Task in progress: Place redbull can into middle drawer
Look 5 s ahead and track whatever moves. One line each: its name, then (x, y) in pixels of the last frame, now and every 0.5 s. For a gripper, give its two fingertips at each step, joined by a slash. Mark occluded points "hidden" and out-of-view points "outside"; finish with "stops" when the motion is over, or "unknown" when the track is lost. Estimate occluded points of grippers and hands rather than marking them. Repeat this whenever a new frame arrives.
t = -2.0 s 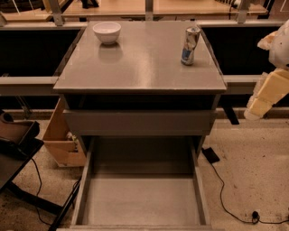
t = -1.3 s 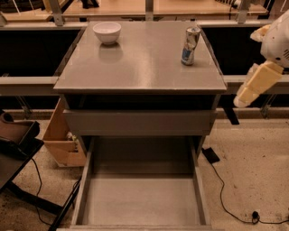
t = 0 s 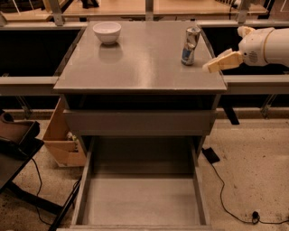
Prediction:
silver and blue Red Bull can: (190, 46) (190, 46) (190, 46) (190, 46) (190, 46) (190, 46) (191, 46) (190, 46) (188, 45) (197, 36) (205, 51)
robot gripper with yellow fingers: (204, 68)/(239, 30) (198, 67)/(233, 31) (184, 61)/(217, 31) (175, 54)/(205, 31) (176, 48)/(199, 30) (176, 41)/(194, 30) (178, 39)/(191, 31) (179, 38)/(189, 30) (177, 37)/(187, 28) (185, 29)/(196, 19) (191, 43)/(204, 31)

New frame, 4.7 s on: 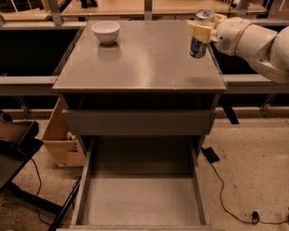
silver and blue Red Bull can: (201, 34) (206, 59) (204, 94) (197, 125) (189, 135) (179, 147) (168, 157) (160, 164) (155, 166) (148, 168) (138, 170)
robot gripper with yellow fingers: (189, 26)/(201, 15) (191, 52)/(205, 39) (189, 89)/(202, 76) (184, 121)/(194, 109) (176, 133)/(185, 120) (166, 145)/(174, 132) (157, 157)/(163, 145) (149, 165)/(154, 152) (144, 167)/(149, 155) (137, 169)/(142, 157) (128, 171)/(132, 160)

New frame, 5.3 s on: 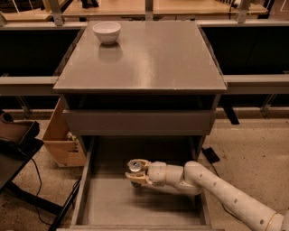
silver and blue Red Bull can: (135, 174) (131, 178) (130, 182) (129, 182) (129, 184) stops
robot gripper with yellow fingers: (126, 175)/(130, 163) (122, 181)/(125, 169) (121, 185)/(124, 172) (120, 185)/(123, 172) (119, 189)/(123, 170) (119, 195)/(125, 166) (121, 203)/(132, 160) (126, 200)/(136, 154) (135, 195)/(143, 147) (139, 190)/(147, 139) (147, 185)/(154, 132)

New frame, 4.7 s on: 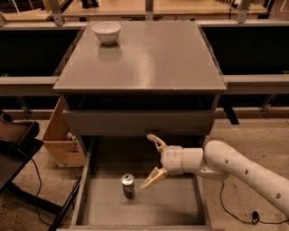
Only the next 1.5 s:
robot gripper with yellow fingers: (141, 188)/(148, 136) (150, 183)/(157, 130) (159, 179)/(165, 123) (179, 167)/(178, 109)

